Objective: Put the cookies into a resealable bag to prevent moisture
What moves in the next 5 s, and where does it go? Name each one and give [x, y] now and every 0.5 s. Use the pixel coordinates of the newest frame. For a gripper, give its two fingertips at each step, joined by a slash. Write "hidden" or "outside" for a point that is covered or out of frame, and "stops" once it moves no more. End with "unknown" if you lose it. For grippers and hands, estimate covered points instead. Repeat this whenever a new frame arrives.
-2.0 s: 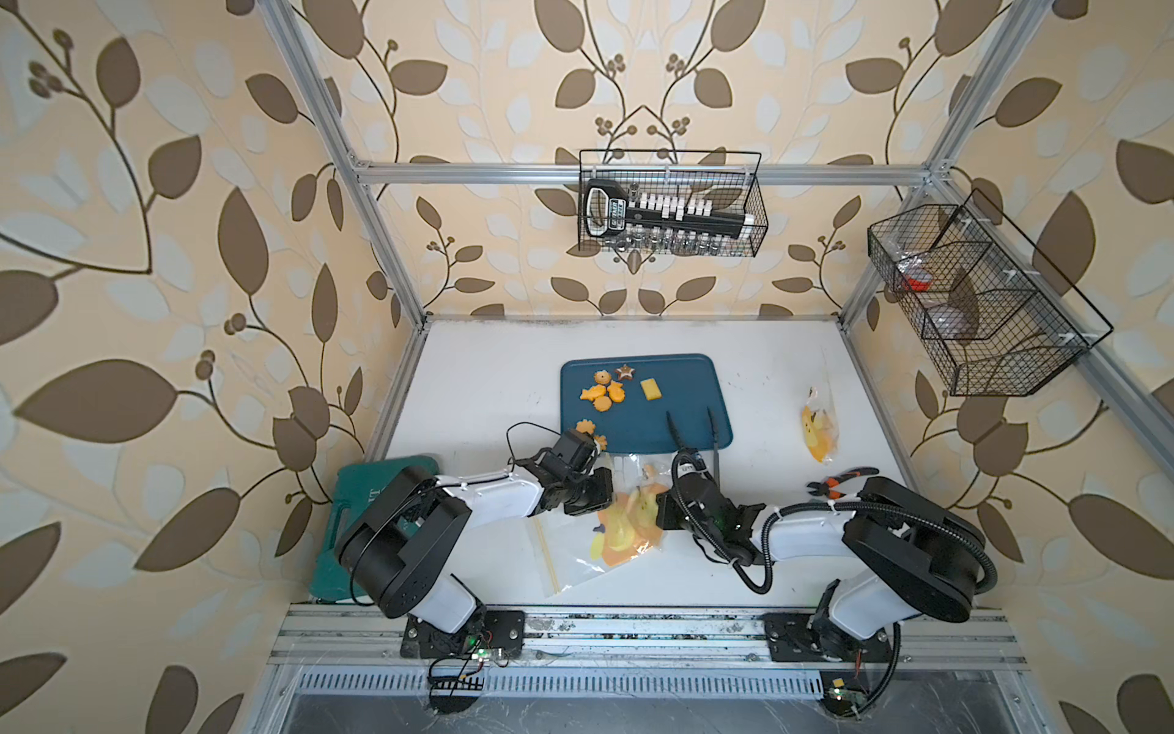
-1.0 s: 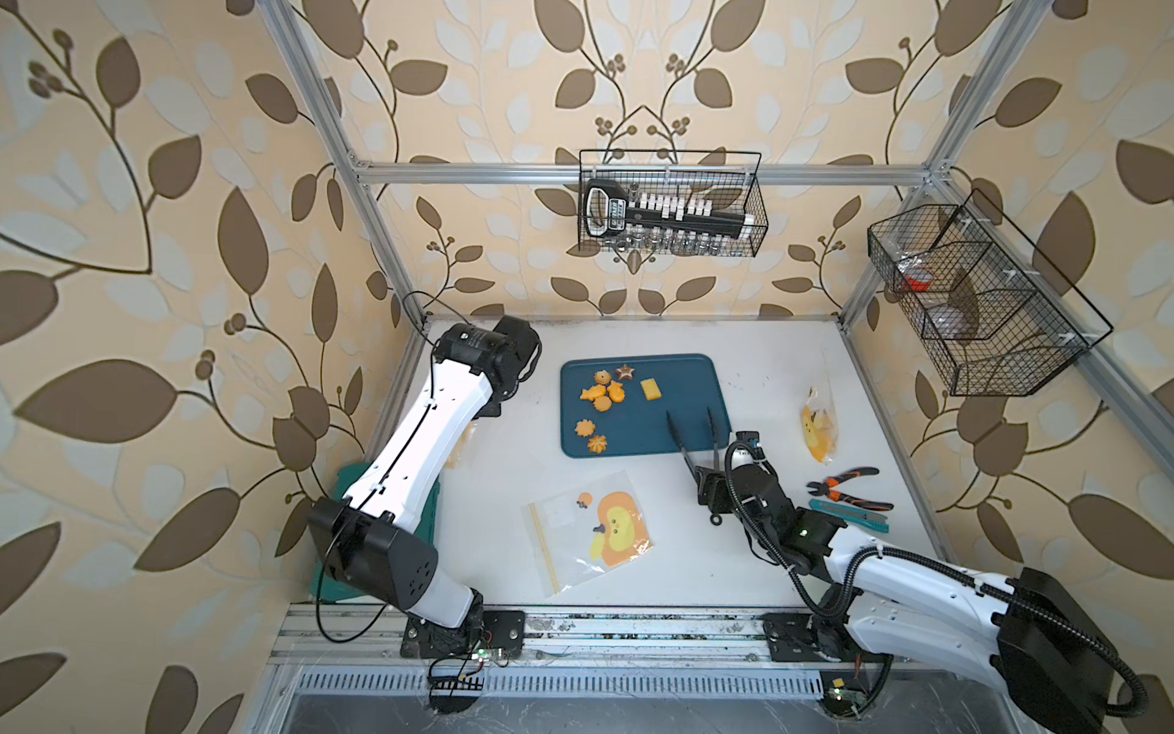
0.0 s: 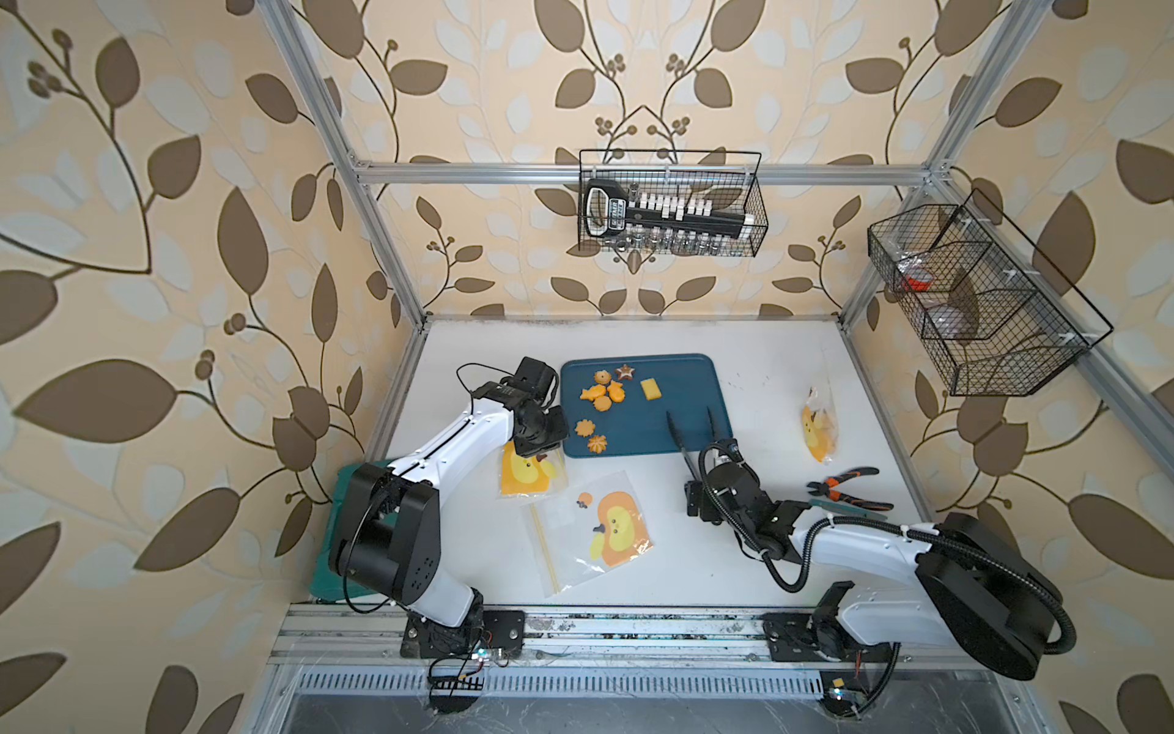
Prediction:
black-tipped metal tongs: [699, 464] [699, 464] [696, 461] [670, 455] [635, 459] [636, 451] [636, 444] [632, 448] [626, 449] [626, 452] [615, 461]
robot's right gripper: [687, 487]/[728, 486] [685, 476]/[720, 475] [692, 469]/[715, 468] [668, 467]/[690, 459] [634, 476]/[652, 463] [620, 464]/[635, 453] [633, 455]/[642, 449] [627, 463]/[635, 457] [619, 466]/[626, 460] [619, 468]/[626, 463] [627, 474]/[633, 467]

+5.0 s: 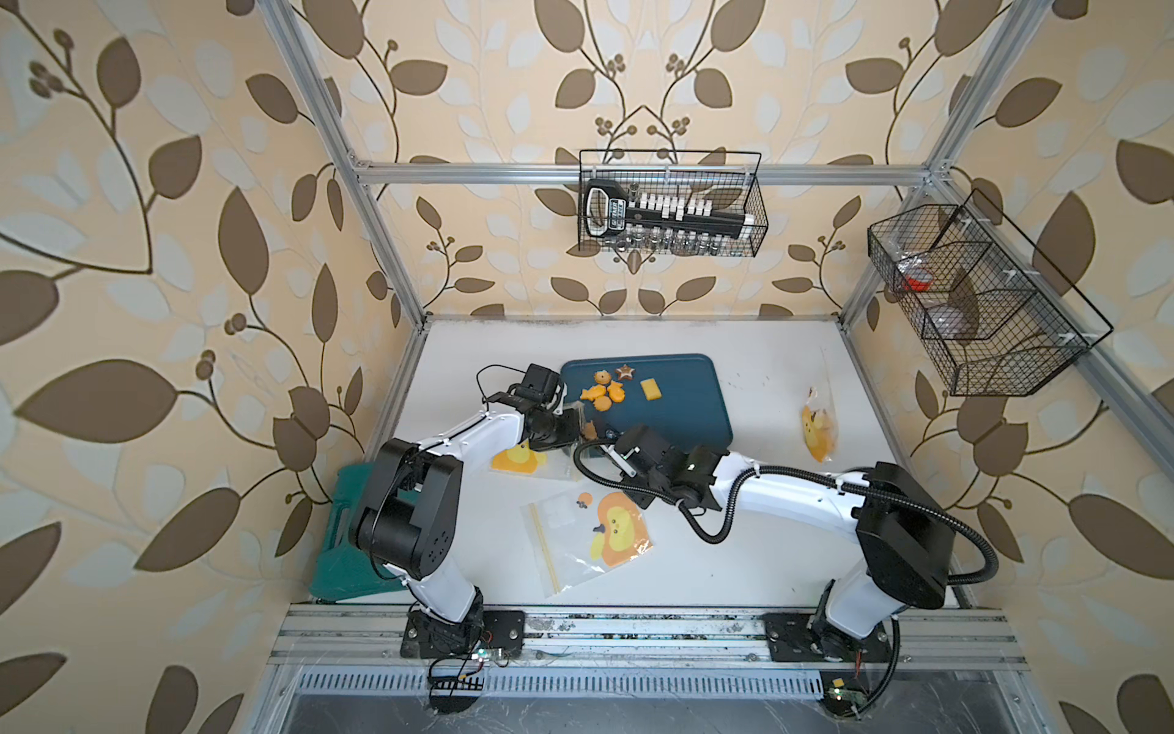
clear resealable bag with yellow print: [537, 451] [540, 453] [540, 448] [554, 433] [566, 427] [569, 421] [567, 426] [561, 432] [553, 438] [545, 440] [542, 439]
black-tipped metal tongs: [614, 461] [606, 462] [607, 465] [607, 453] [614, 447] [612, 441] [599, 437] [614, 450] [644, 452] stops
orange flower-shaped cookie: [589, 429] [584, 429] [585, 440] hidden hidden hidden hidden hidden [534, 453] stops
robot's left gripper: [576, 438]/[577, 438] [576, 439]/[577, 439] [581, 436]/[581, 436] [587, 430]/[587, 430] [590, 429]/[591, 429] [577, 422]/[578, 422] [577, 428]/[578, 428] [571, 432]/[572, 432] [566, 432]/[566, 432] [555, 431]/[556, 431] [552, 431]/[553, 431]
robot's right gripper: [627, 474]/[633, 467] [626, 470]/[631, 462] [628, 481]/[631, 472] [629, 475]/[634, 467] [628, 466]/[632, 458] [631, 460]/[636, 453] [610, 457]/[621, 442] [611, 462]/[624, 444] [645, 474]/[659, 459] [654, 475]/[671, 462] [631, 467]/[650, 456]

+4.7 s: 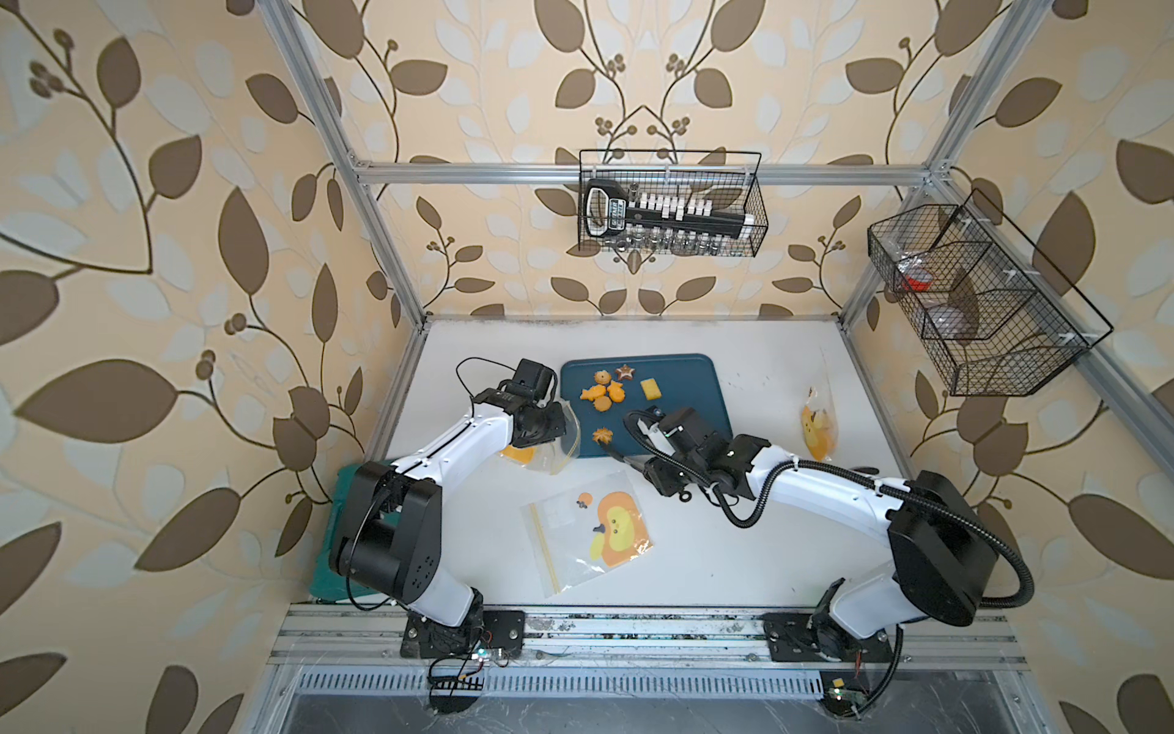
black-tipped metal tongs: [642, 455] [645, 450] [648, 445] [641, 443] [622, 444] [631, 440] [635, 437] [627, 426] [624, 435] [618, 444] [610, 454]
orange leaf-shaped cookie: [602, 435] [607, 426] [613, 417] [610, 415] [593, 424] [576, 437] [561, 434] [538, 437] stops
round orange cookie: [602, 404] [602, 404] [602, 404] [602, 404] [602, 404] [602, 404] [602, 404] [599, 404] [587, 407] [575, 413] [562, 423]
robot's right gripper: [645, 474]/[663, 462] [630, 469]/[648, 459] [643, 457]/[655, 451] [640, 455]/[650, 448] [618, 455]/[632, 446] [641, 448]/[655, 440] [639, 451]/[654, 443] [629, 437]/[642, 431] [645, 438]/[655, 433] [617, 456]/[624, 450] [607, 455]/[621, 441]

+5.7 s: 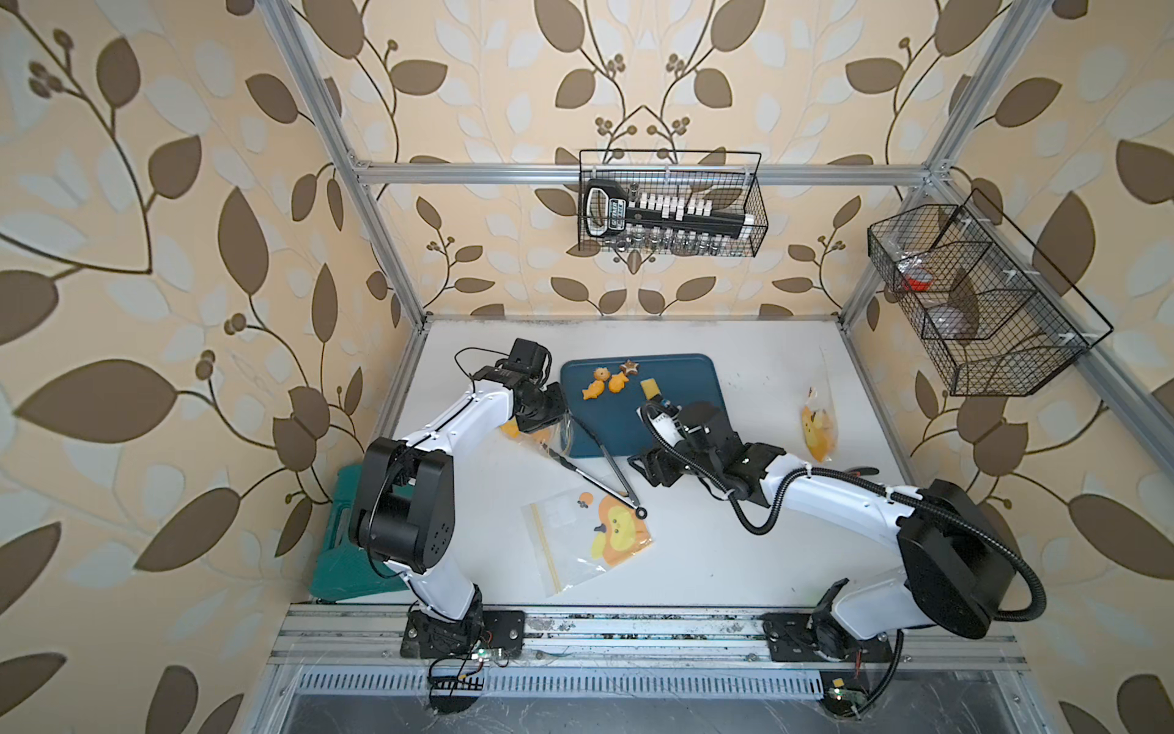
black-tipped metal tongs: [598, 468] [598, 468] [595, 468] [618, 455] [648, 438] [648, 422] [639, 413] [644, 414] [656, 427] [632, 450] [613, 459]
oval orange cookie: [616, 382] [616, 382] [616, 382] [616, 382] [616, 382] [616, 382] [616, 382] [621, 385] [626, 392] [589, 417] [568, 441]
robot's right gripper: [630, 460]/[652, 442] [605, 499]/[626, 475] [601, 491]/[615, 475] [612, 480]/[623, 468] [652, 471]/[666, 462] [646, 436]/[663, 430] [640, 433]/[658, 427] [637, 428]/[650, 423] [657, 442]/[669, 437] [633, 470]/[641, 461] [613, 479]/[625, 464]

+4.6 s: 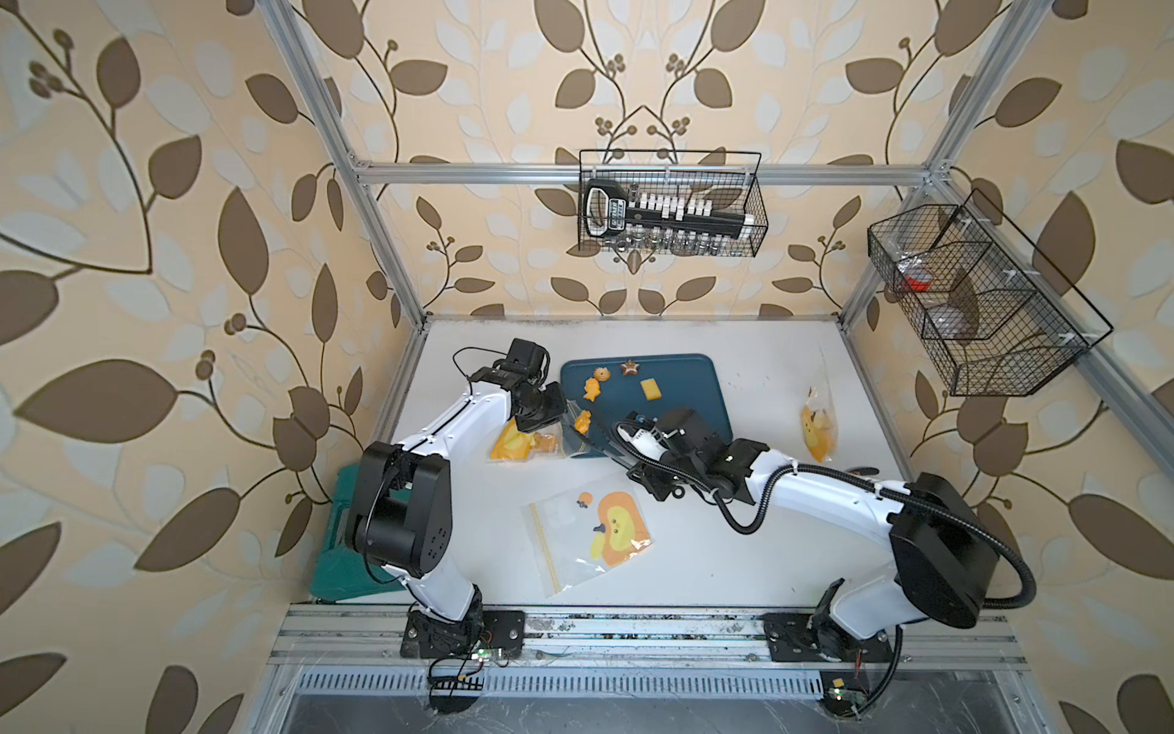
clear resealable bag with yellow print: [539, 435] [536, 433] [543, 435] [541, 433] [554, 431] [635, 459] [649, 481] [651, 487] [661, 473] stops
black-tipped metal tongs: [627, 455] [609, 461] [664, 455] [704, 469] stops
orange flower-shaped cookie: [519, 450] [516, 444] [523, 450] [519, 448] [536, 450] [626, 475] [640, 495] [645, 502] [652, 500] hidden hidden
orange leaf-shaped cookie: [539, 442] [537, 440] [543, 442] [540, 441] [543, 442] [637, 472] [648, 492] [654, 496] stops
round orange cookie: [547, 444] [545, 442] [550, 442] [547, 441] [552, 444] [640, 479] [653, 499] stops
oval orange cookie: [581, 422] [565, 446] [569, 440] [564, 442] [565, 442] [646, 479] [657, 497] stops
robot's left gripper: [560, 416]/[561, 415] [562, 415]/[562, 415] [561, 415]/[562, 415] [558, 413]/[559, 413] [556, 406]/[557, 406] [637, 436]/[638, 436] [641, 455]/[643, 456] [622, 449]/[647, 453] [610, 461]/[646, 481] [648, 478]/[662, 501] [655, 474]/[656, 475]
robot's right gripper: [629, 474]/[636, 465] [612, 480]/[625, 463] [662, 472]/[676, 464] [701, 483]/[717, 482] [687, 476]/[722, 475] [708, 442]/[740, 439] [679, 468]/[707, 454] [650, 460]/[678, 446] [671, 429]/[689, 425] stops

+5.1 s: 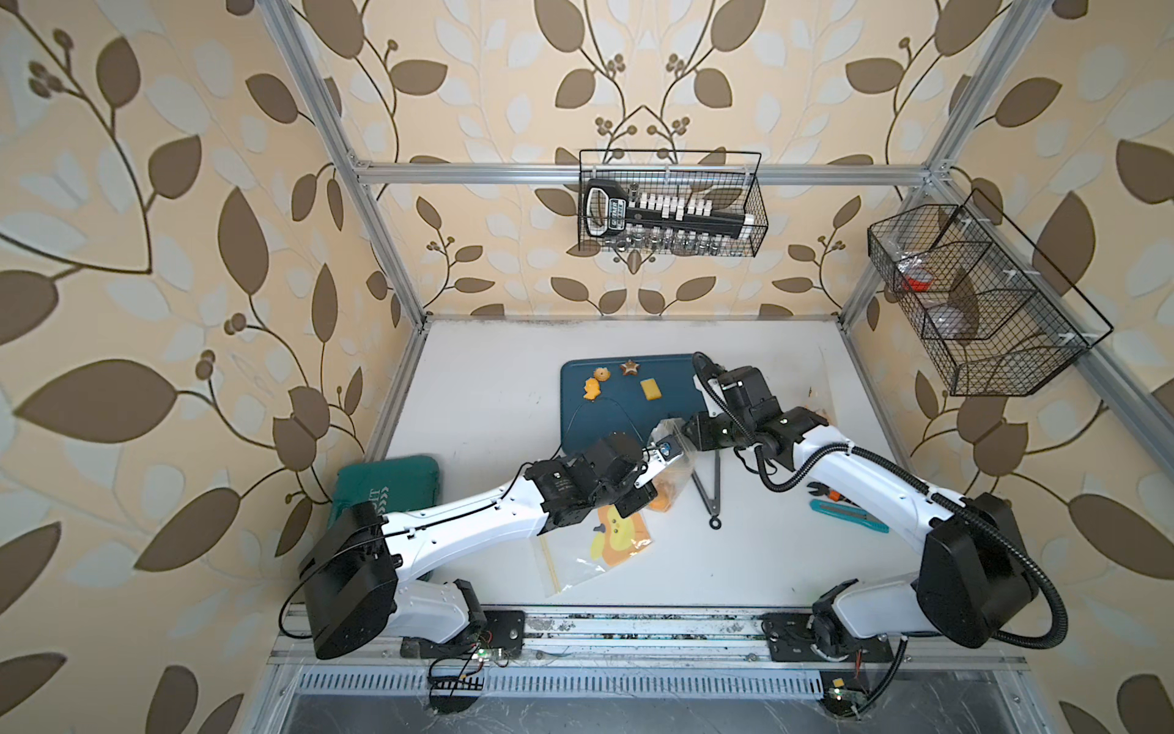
clear resealable bag with yellow print: [666, 466] [663, 464] [660, 462] [660, 462] [664, 461] [664, 462] [658, 465] [648, 468] [638, 472] stops
orange flower-shaped cookie: hidden hidden hidden hidden hidden [648, 488] [641, 489] [631, 490] [620, 492] stops
orange leaf-shaped cookie: [657, 494] [654, 492] [651, 490] [651, 490] [653, 488] [655, 487] [651, 488] [641, 491] [631, 494] stops
round orange cookie: [660, 501] [656, 498] [653, 495] [653, 495] [655, 494] [657, 493] [653, 494] [645, 497] [637, 501] stops
robot's left gripper: [651, 473]/[652, 474] [639, 466]/[640, 467] [637, 468]/[637, 469] [638, 470]/[639, 471] [637, 470]/[638, 471] [637, 469]/[637, 470] [617, 456]/[618, 457] [614, 458]/[614, 459] [607, 445]/[607, 446] stops
robot's right gripper: [683, 430]/[694, 428] [717, 415]/[717, 415] [690, 426]/[713, 427] [675, 440]/[693, 443] [694, 433]/[695, 434] [714, 424]/[716, 424] [708, 416]/[744, 408] [690, 475]/[717, 442] [687, 496]/[708, 459] [682, 471]/[695, 448] [680, 465]/[681, 464]

